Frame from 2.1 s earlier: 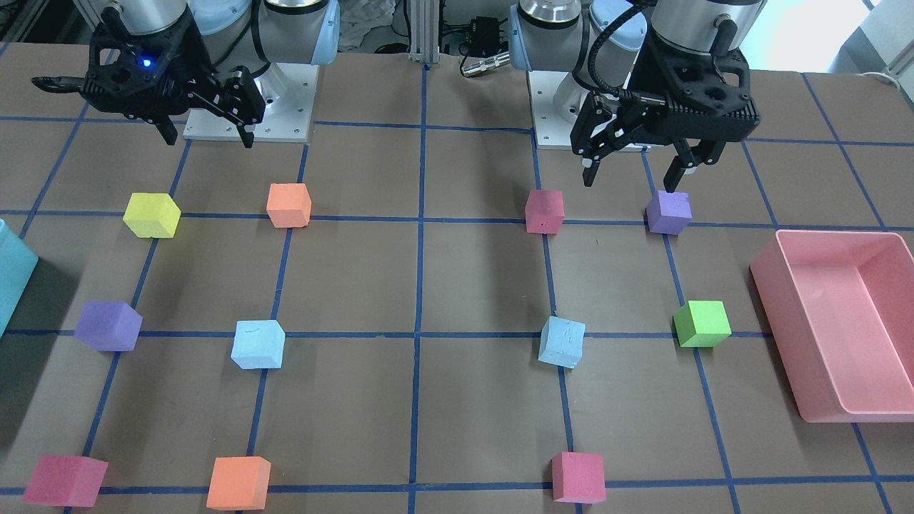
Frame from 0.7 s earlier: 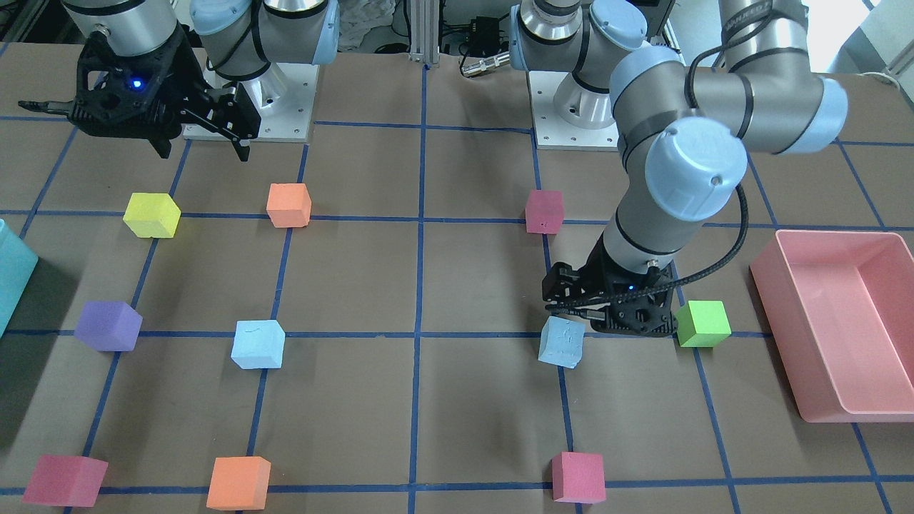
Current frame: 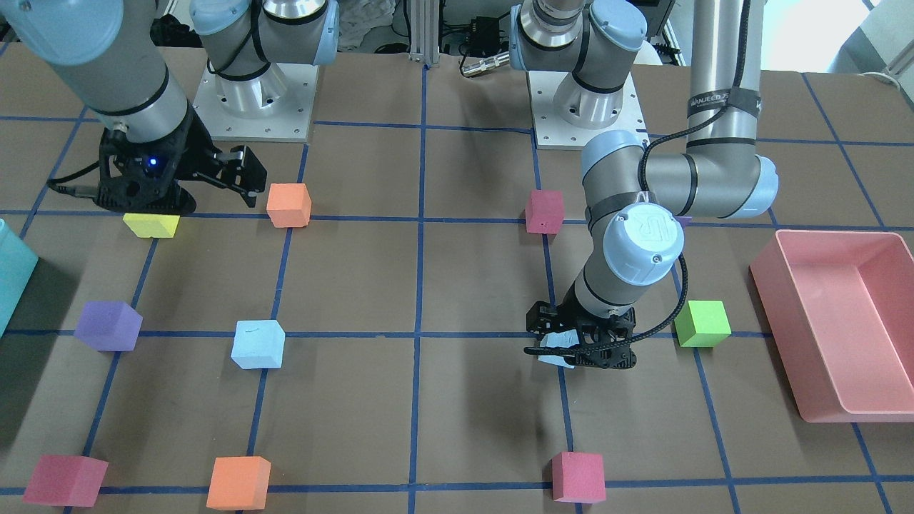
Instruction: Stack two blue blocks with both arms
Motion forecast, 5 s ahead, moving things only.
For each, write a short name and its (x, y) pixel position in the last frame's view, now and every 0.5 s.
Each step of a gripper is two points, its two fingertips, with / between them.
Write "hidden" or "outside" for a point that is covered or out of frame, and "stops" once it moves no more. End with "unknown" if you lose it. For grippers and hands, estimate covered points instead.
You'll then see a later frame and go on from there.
light blue block: (258, 344) (258, 344) (258, 344) (258, 344) (262, 344) (312, 335) (371, 323) (412, 314) (415, 310) stops
light blue block: (561, 343) (561, 343) (561, 343) (560, 343) (559, 343) (559, 343) (560, 344) (561, 343) (561, 338) (548, 328) (511, 311)
robot's left gripper: (594, 339)/(541, 336) (587, 339)/(536, 335) (585, 347)/(535, 341) (582, 346)/(535, 338) (572, 347)/(542, 341) (574, 348)/(544, 342) (576, 348)/(545, 342) (577, 349)/(546, 343) (577, 346)/(546, 340) (570, 331)/(538, 325) (535, 314)/(503, 309)
robot's right gripper: (251, 202)/(183, 199) (254, 310)/(188, 309) (268, 359)/(208, 359) (278, 361)/(223, 361) (272, 359)/(240, 358) (345, 351)/(313, 349) (410, 326)/(384, 325) (426, 316)/(400, 315) (429, 314)/(400, 315) (438, 318)/(386, 319) (361, 316)/(302, 315)

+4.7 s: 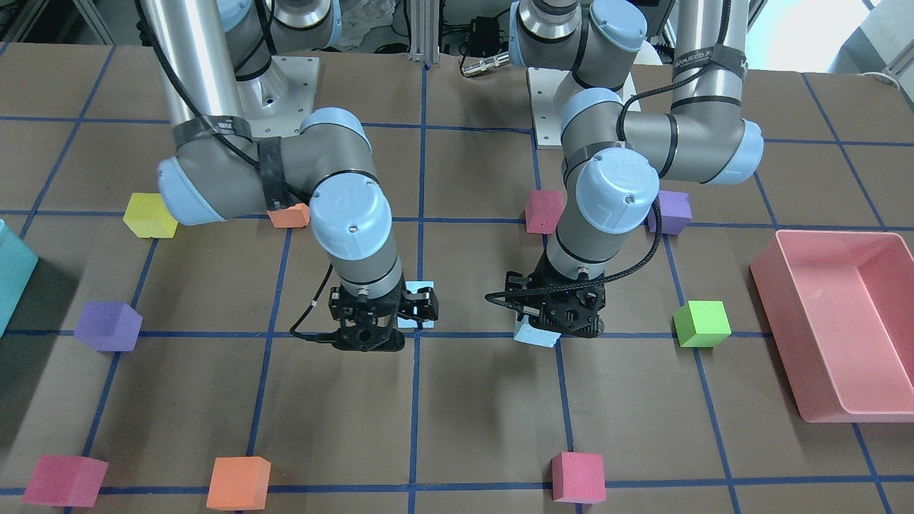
light blue block: (538, 321) (486, 302) (443, 291) (421, 288) stops
robot's left gripper: (554, 323)/(522, 318) (513, 305)/(480, 301) (458, 290)/(425, 289) (439, 288)/(406, 287) (436, 289)/(404, 290) (432, 292)/(400, 292) (431, 292)/(400, 292) (441, 291)/(394, 292) (489, 287)/(430, 287) (585, 242)/(519, 234) (645, 199)/(577, 192)
robot's right gripper: (417, 323)/(362, 322) (317, 292)/(255, 288) (285, 218)/(217, 213) (254, 200)/(184, 196) (240, 186)/(169, 180) (243, 171)/(171, 166) stops

